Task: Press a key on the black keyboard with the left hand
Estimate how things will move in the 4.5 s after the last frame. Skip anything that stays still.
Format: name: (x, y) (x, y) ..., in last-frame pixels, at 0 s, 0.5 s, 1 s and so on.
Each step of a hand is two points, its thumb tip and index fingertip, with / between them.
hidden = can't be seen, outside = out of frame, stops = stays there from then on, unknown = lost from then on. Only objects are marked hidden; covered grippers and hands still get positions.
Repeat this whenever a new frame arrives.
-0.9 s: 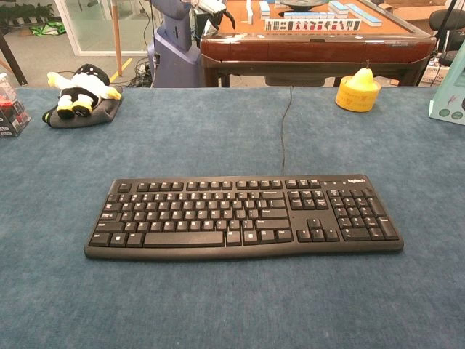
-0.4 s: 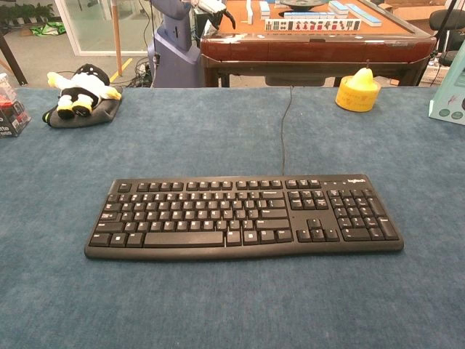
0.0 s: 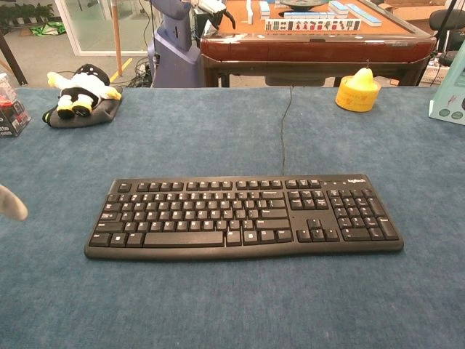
white and black robot hand: (0, 273)/(24, 216) (35, 262)/(104, 211) (60, 268)/(126, 216) (86, 276)/(145, 228) (65, 284)/(125, 234) (60, 284)/(119, 236) (57, 289)/(118, 240) (59, 290)/(119, 240) (38, 270)/(102, 214) outside

